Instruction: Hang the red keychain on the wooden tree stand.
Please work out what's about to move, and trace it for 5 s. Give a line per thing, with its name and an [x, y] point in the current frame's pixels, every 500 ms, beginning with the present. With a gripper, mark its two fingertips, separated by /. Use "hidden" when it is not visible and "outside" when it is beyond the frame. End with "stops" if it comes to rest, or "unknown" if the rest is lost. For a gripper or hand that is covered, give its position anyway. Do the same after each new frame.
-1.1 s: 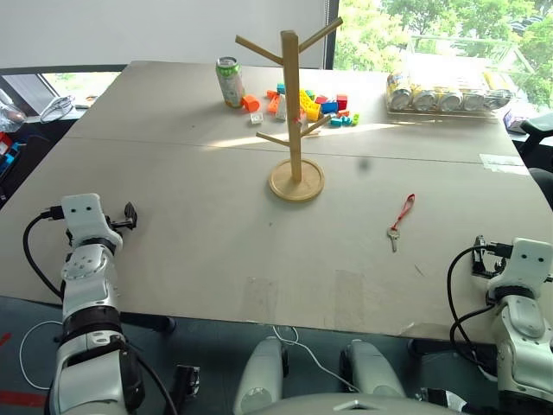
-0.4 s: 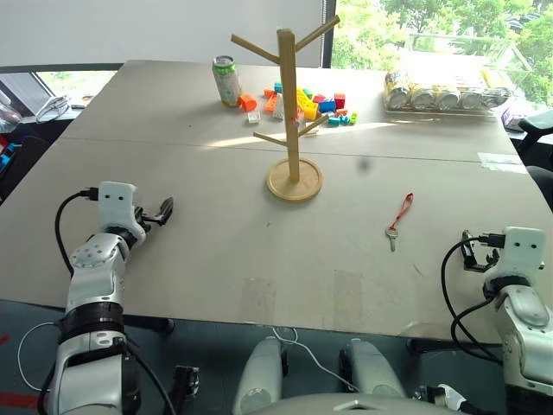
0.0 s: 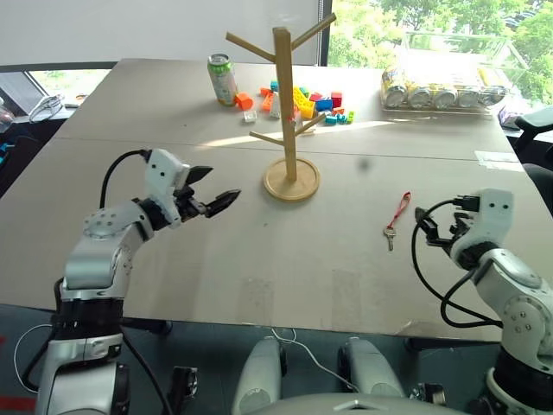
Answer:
key with red strap keychain: [397, 220] [397, 220] [397, 220] [397, 219] [389, 218] [386, 220] [389, 220] [392, 219] [388, 218] [380, 209] [378, 183]
left gripper: [241, 190]/[213, 168] [302, 214]/[285, 176] [304, 215]/[288, 178] [308, 208]/[289, 173] [308, 206]/[289, 172] [308, 205]/[289, 171] [307, 205]/[288, 170] [307, 205]/[288, 170] [307, 203]/[287, 169] [305, 200]/[284, 166] [299, 193]/[276, 161]
right gripper: [417, 208]/[461, 215] [389, 207]/[429, 215] [378, 206]/[416, 215] [393, 215]/[400, 218] [385, 215]/[392, 216] [378, 215]/[392, 215] [365, 215]/[404, 217] [377, 216]/[407, 219] [387, 220]/[393, 220] [380, 211]/[386, 208] [379, 186]/[385, 180]

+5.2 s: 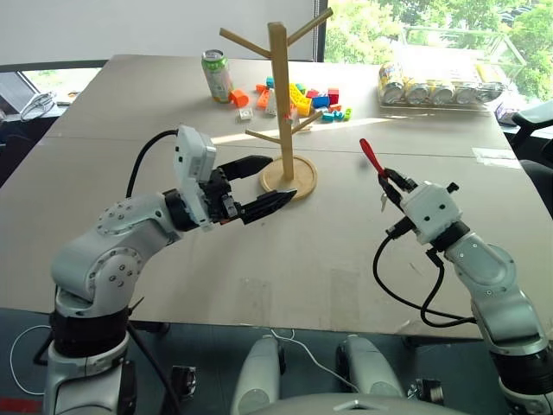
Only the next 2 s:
key with red strap keychain: [377, 173] [348, 149] [317, 136] [312, 139] [308, 138]
left gripper: [297, 190]/[273, 159] [284, 176]/[260, 151] [268, 163]/[244, 143] stops
right gripper: [378, 176]/[385, 169] [354, 155]/[361, 148] [326, 141]/[332, 133] [318, 142]/[324, 133] [313, 141]/[320, 133]

